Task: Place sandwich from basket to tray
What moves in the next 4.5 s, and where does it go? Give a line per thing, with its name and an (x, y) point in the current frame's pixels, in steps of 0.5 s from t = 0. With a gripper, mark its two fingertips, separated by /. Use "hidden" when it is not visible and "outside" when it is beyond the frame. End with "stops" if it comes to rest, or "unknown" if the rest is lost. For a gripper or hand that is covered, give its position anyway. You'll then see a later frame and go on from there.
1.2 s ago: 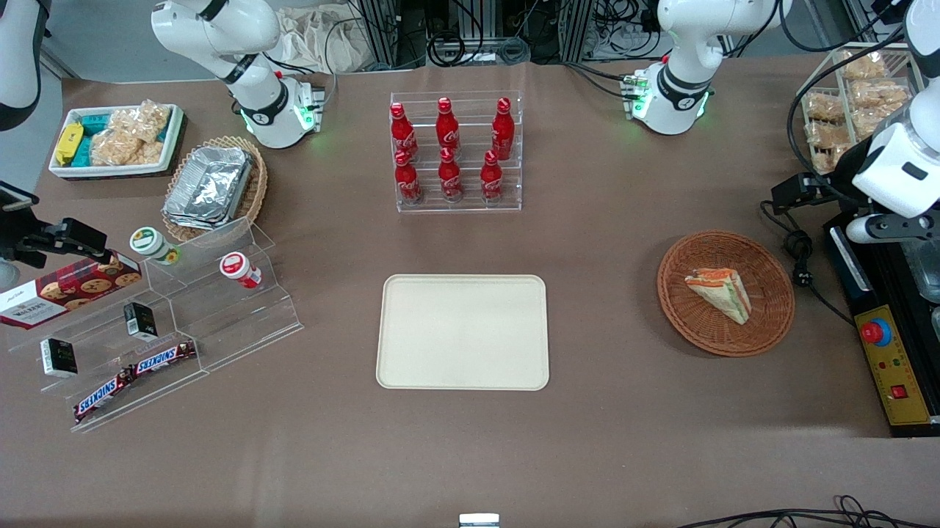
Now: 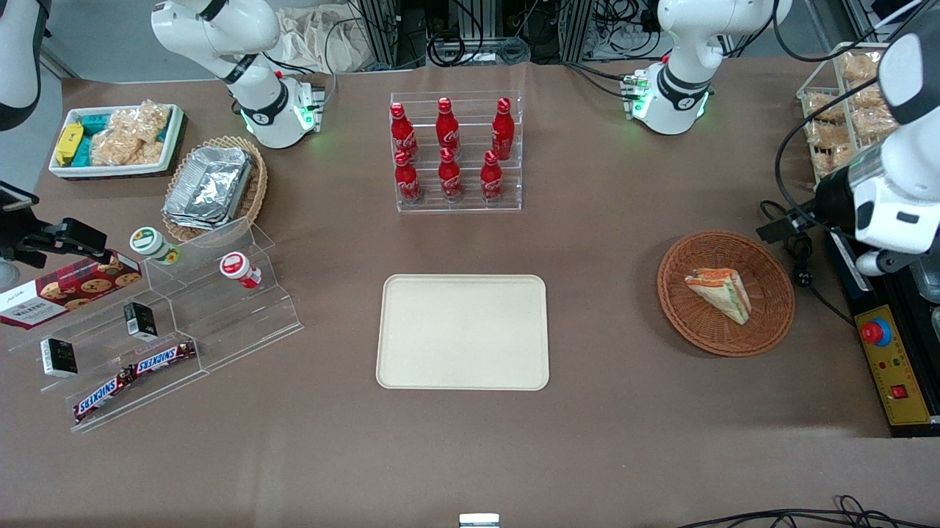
wrapped triangular sandwich: (721, 292) (721, 292) (721, 292) (720, 293) (742, 286) (648, 279) (581, 294) (529, 312) (521, 317) (521, 317)
gripper: (767, 243)/(811, 218) (747, 278)/(773, 245) (723, 302)/(740, 269) (718, 301)/(727, 283) (740, 287)/(748, 279) (643, 267)/(652, 264) (542, 273)/(551, 272) (524, 299)/(532, 300) (512, 312)/(546, 309) (578, 300)/(622, 288)

